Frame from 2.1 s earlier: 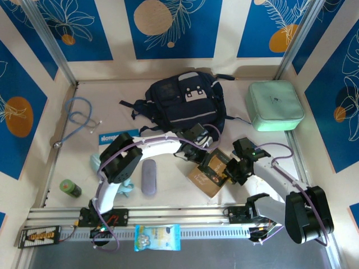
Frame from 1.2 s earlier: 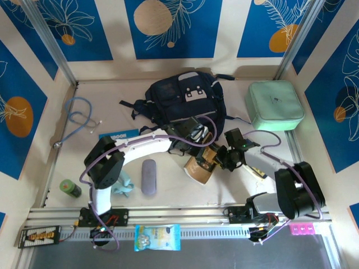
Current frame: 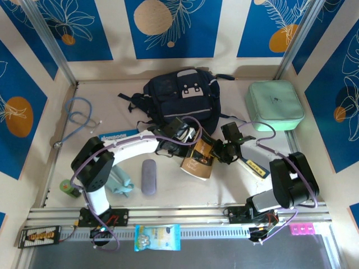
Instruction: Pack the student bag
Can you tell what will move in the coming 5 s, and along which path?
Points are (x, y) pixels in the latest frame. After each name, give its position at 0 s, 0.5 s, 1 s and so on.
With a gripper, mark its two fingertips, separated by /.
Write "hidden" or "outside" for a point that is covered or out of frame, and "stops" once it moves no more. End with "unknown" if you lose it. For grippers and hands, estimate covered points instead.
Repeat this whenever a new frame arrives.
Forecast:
navy backpack: (182, 105) (182, 105) (182, 105) (182, 105) (182, 105) (182, 105) (182, 105) (182, 105) (180, 107) (175, 113) (173, 115)
brown paperback book: (199, 155) (194, 131) (188, 107) (185, 97) (183, 96) (181, 95) (191, 102) (207, 115) (212, 124) (218, 125) (227, 123)
robot's left gripper: (190, 155)/(190, 155) (184, 130)/(185, 131) (178, 106)/(179, 105) (180, 103)/(180, 103) (178, 103)/(179, 102) (175, 103)/(176, 103) (166, 111)/(175, 104) (159, 108)/(176, 109) (172, 117)/(185, 119) (170, 132)/(182, 134) (179, 126)/(191, 136)
robot's right gripper: (213, 154)/(215, 156) (212, 133)/(221, 142) (200, 122)/(206, 134) (193, 111)/(192, 127) (191, 102)/(187, 113) (192, 104)/(190, 108) (198, 108)/(197, 110) (219, 116)/(221, 118) (222, 129)/(223, 131) (223, 132)/(224, 134) (240, 126)/(242, 128)

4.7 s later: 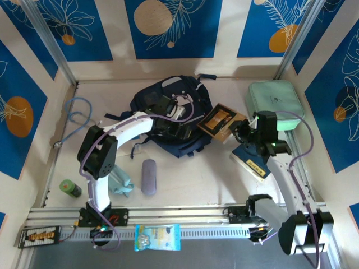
navy backpack: (172, 115) (173, 115) (174, 116) (175, 116) (176, 117) (177, 118) (178, 118) (179, 119) (179, 119) (177, 117) (175, 116)
brown paperback book: (222, 123) (230, 123) (235, 123) (236, 124) (237, 124) (230, 124) (210, 124) (192, 112) hidden hidden hidden
robot's left gripper: (171, 128)/(187, 134) (182, 124)/(191, 134) (180, 127)/(186, 135) (184, 129)/(184, 129) (186, 113)/(186, 113) (186, 105)/(186, 105) (189, 104)/(189, 104) (188, 99)/(188, 99) (189, 99)/(189, 99) (187, 96)/(187, 96) (185, 95)/(185, 95)
robot's right gripper: (230, 127)/(231, 129) (241, 127)/(243, 129) (241, 128)/(242, 130) (243, 128)/(244, 130) (249, 129)/(250, 131) (240, 135)/(241, 137) (219, 129)/(220, 131) (202, 115)/(203, 117) (194, 117)/(195, 119) (187, 110)/(188, 112) (186, 110)/(191, 119)

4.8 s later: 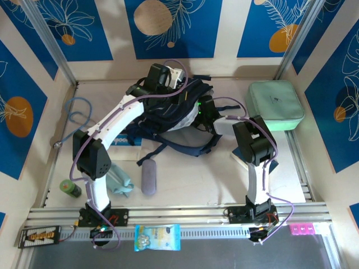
dark blue book with yellow label: (254, 160) (254, 160) (254, 160) (254, 160) (251, 160) (240, 159) (234, 161) (228, 164) (222, 166) (217, 166) (214, 167)
robot's left gripper: (185, 95)/(185, 95) (185, 96)/(185, 96) (179, 119)/(181, 120) (167, 114)/(182, 117) (161, 113)/(179, 116) (162, 113)/(179, 116) (167, 115)/(183, 117) (170, 117)/(186, 118) (171, 117)/(187, 119) (185, 130)/(201, 134) (197, 147)/(210, 152)
robot's right gripper: (182, 109)/(186, 115) (203, 109)/(207, 119) (230, 132)/(237, 143) (242, 137)/(251, 147) (236, 138)/(246, 147) (212, 146)/(223, 153) (208, 157)/(220, 164) (222, 143)/(234, 151) (205, 148)/(217, 154) (214, 151)/(225, 158) (228, 171)/(234, 176)

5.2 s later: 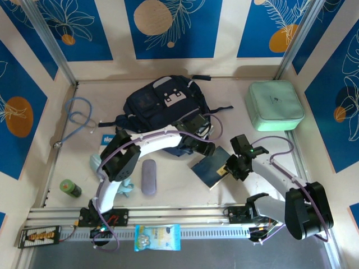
dark blue book with yellow label: (214, 167) (214, 165) (215, 164) (215, 164) (215, 163) (217, 162) (218, 161) (218, 160) (212, 137) (188, 108) (190, 89)
robot's left gripper: (200, 148)/(211, 152) (202, 152)/(211, 157) (201, 155)/(208, 159) (202, 156)/(209, 159) (204, 158)/(212, 159) (210, 152)/(217, 153) (211, 154)/(217, 154) (212, 157)/(214, 157) (206, 135)/(207, 135) (182, 110)/(183, 109) (184, 92)/(184, 91)
robot's right gripper: (229, 171)/(233, 174) (230, 163)/(233, 166) (225, 162)/(231, 166) (226, 170)/(230, 173) (226, 170)/(229, 172) (226, 170)/(229, 172) (227, 170)/(229, 171) (227, 169)/(229, 170) (226, 153)/(234, 159) (209, 127)/(216, 136) (204, 104)/(203, 117)

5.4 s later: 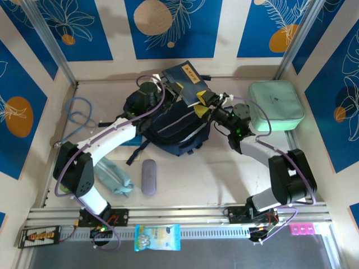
dark blue book with yellow label: (187, 84) (184, 87) (190, 91) (207, 99) (224, 108) (233, 113) (236, 116) (230, 120) (212, 123) hidden hidden
robot's left gripper: (181, 88)/(182, 87) (180, 88)/(180, 87) (166, 106)/(174, 96) (161, 121)/(179, 123) (175, 121)/(186, 131) (176, 122)/(183, 129) (180, 125)/(181, 126) (178, 114)/(178, 114) (182, 103)/(182, 103) (184, 103)/(184, 103) (186, 103)/(186, 103)
robot's right gripper: (198, 94)/(195, 104) (195, 94)/(193, 99) (200, 100)/(199, 101) (223, 109)/(223, 110) (233, 119)/(234, 120) (236, 121)/(237, 122) (238, 125)/(238, 126) (240, 130)/(241, 131) (220, 132)/(220, 133) (199, 120)/(199, 121) (188, 114)/(188, 115)

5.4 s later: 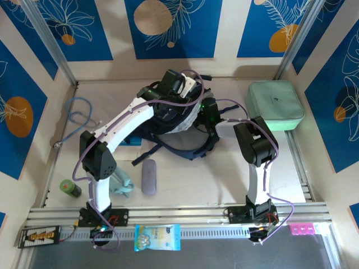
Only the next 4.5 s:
navy backpack: (176, 118) (176, 118) (178, 118) (179, 118) (182, 118) (189, 120) (196, 122) stops
blue and white notebook: (120, 147) (120, 147) (120, 147) (120, 147) (120, 147) (120, 147) (120, 147) (120, 147) (125, 146) (133, 144)
robot's left gripper: (187, 102)/(187, 102) (187, 102)/(187, 102) (189, 110)/(189, 110) (174, 119)/(190, 126) (143, 130)/(160, 126) (158, 124)/(171, 120) (160, 119)/(175, 116) (115, 139)/(131, 130) (124, 134)/(137, 127) (147, 135)/(160, 131)
robot's right gripper: (183, 109)/(184, 112) (192, 111)/(195, 120) (219, 120)/(222, 130) (224, 111)/(234, 120) (187, 104)/(199, 108) (200, 122)/(211, 128) (206, 121)/(218, 127) (187, 124)/(202, 127) (182, 127)/(197, 130) (181, 128)/(195, 131)

